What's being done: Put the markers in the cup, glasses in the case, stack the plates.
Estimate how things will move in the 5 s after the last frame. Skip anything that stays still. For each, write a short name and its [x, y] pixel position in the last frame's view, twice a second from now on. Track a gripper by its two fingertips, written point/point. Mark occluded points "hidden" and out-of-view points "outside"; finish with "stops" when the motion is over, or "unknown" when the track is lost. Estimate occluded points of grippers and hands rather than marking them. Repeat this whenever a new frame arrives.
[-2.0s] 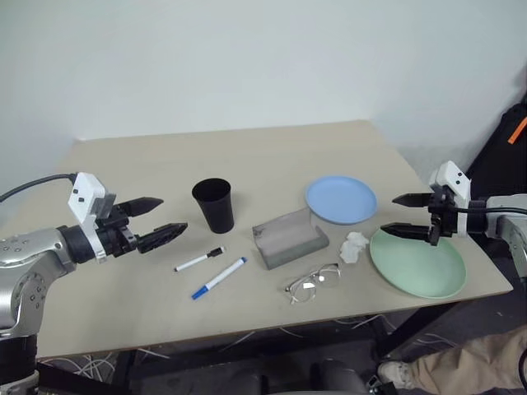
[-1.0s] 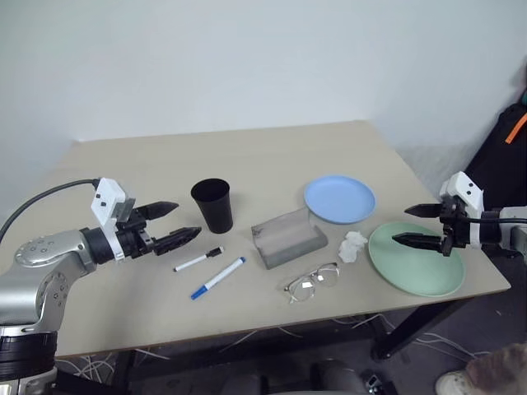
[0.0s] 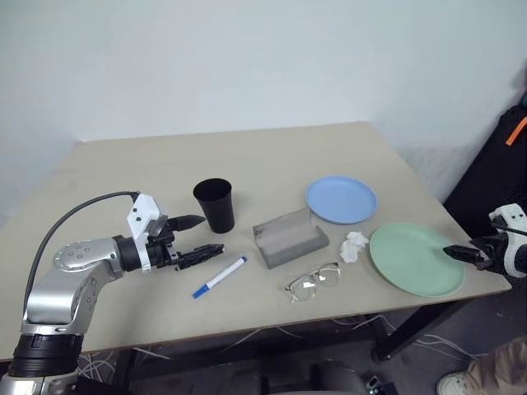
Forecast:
green plate: [417, 260] [417, 260] [417, 260] [406, 219] [359, 181] [343, 191] [336, 197] stops
right gripper: [466, 244]/[442, 249] [448, 263]/[438, 259] [449, 253]/[445, 250] [439, 216]/[436, 212] [394, 178]/[391, 174] [374, 185]/[371, 182] [367, 196]/[364, 193] [350, 192]/[341, 190] [352, 205]/[335, 214] [351, 220]/[336, 234] [350, 235]/[336, 253]

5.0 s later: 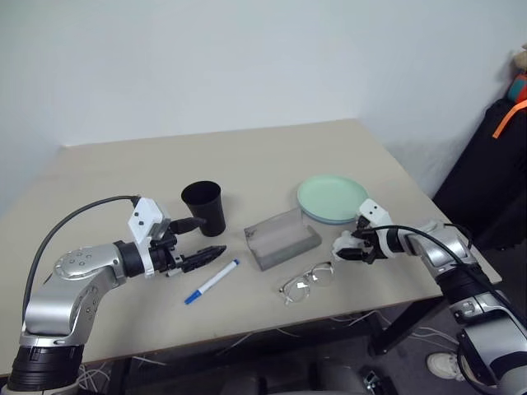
crumpled white tissue: [347, 245] [346, 245] [340, 216] [334, 191] [338, 196] [342, 201] [345, 205] stops
left gripper: [207, 221]/[227, 246] [207, 220]/[227, 246] [207, 219]/[228, 244] [208, 217]/[230, 244] [220, 217]/[241, 244] [246, 216]/[266, 244] [273, 222]/[292, 249] [295, 245]/[311, 275] [304, 260]/[315, 289] [311, 270]/[318, 278] [312, 270]/[315, 274]
right gripper: [350, 235]/[336, 253] [347, 239]/[339, 248] [341, 212]/[335, 218] [334, 187]/[330, 193] [342, 185]/[337, 197] [358, 175]/[347, 194] [368, 170]/[355, 197] [362, 184]/[358, 216] [359, 191]/[355, 225] stops

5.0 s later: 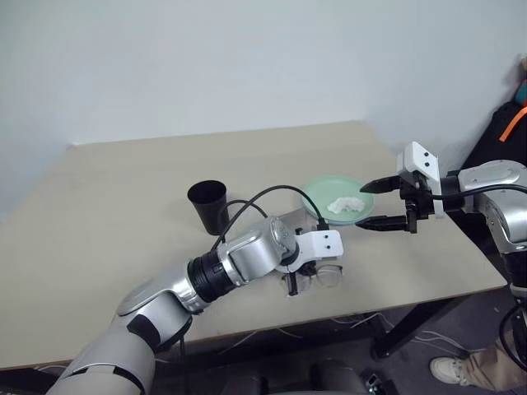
clear-framed glasses: [312, 278] [310, 268] [295, 217] [293, 225] [294, 235] [294, 242] [292, 246] stops
gray glasses case: [287, 239] [287, 239] [287, 239] [288, 239] [290, 239] [291, 239] [291, 241] [291, 241] [291, 241] [292, 242] [295, 245]
left gripper: [312, 270]/[315, 274] [309, 260]/[312, 264] [294, 209]/[297, 213] [293, 218]/[296, 222] [294, 229]/[297, 233] [295, 235]/[299, 241] [287, 225]/[299, 246] [273, 188]/[285, 207] [272, 198]/[281, 210] [274, 210]/[281, 219] [282, 225]/[288, 234]

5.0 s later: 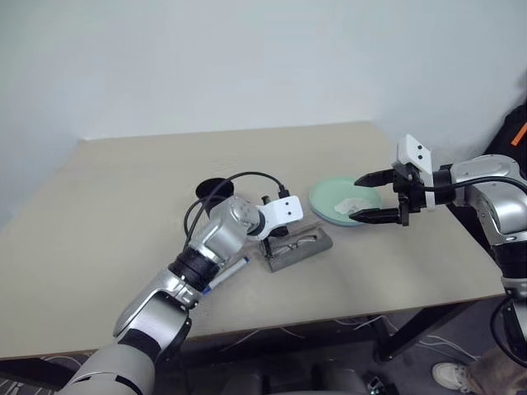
white marker with blue cap: [219, 278] [219, 278] [219, 278] [219, 278] [219, 278] [219, 278] [223, 277] [227, 276] [243, 260] [239, 162] [207, 146]
left gripper: [282, 225]/[288, 234] [282, 236]/[288, 244] [251, 217]/[265, 239] [230, 230]/[245, 258] [226, 244]/[237, 274] [231, 251]/[240, 281] [233, 257]/[240, 279] [235, 263]/[240, 277] [245, 255]/[249, 263] [240, 152]/[246, 156] [204, 138]/[212, 140]

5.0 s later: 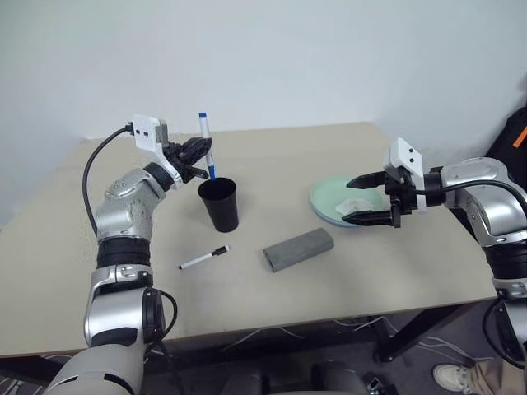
white marker with blue cap: [207, 146] [211, 160] [218, 175] [221, 193] [220, 201] stops
white marker with black cap: [206, 257] [206, 257] [206, 257] [206, 257] [206, 257] [206, 257] [206, 257] [206, 257] [206, 258] [214, 259] [247, 172]
left gripper: [204, 138]/[212, 140] [208, 153]/[217, 155] [215, 170]/[224, 172] [216, 172]/[234, 179] [212, 185]/[234, 199] [206, 219]/[219, 242] [202, 241]/[209, 269] [204, 244]/[209, 270] [205, 252]/[208, 263] [213, 255]/[216, 262] [245, 171]/[251, 176]

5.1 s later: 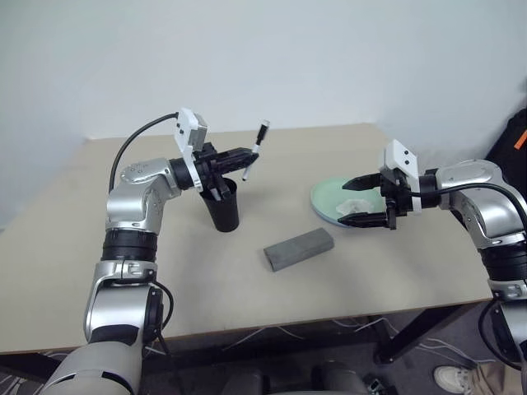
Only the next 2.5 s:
white marker with black cap: [255, 151] [238, 158] [227, 171] [227, 178] hidden hidden
left gripper: [252, 151]/[259, 155] [235, 158]/[242, 162] [224, 172]/[232, 174] [224, 179]/[232, 181] [217, 175]/[240, 187] [203, 180]/[225, 198]

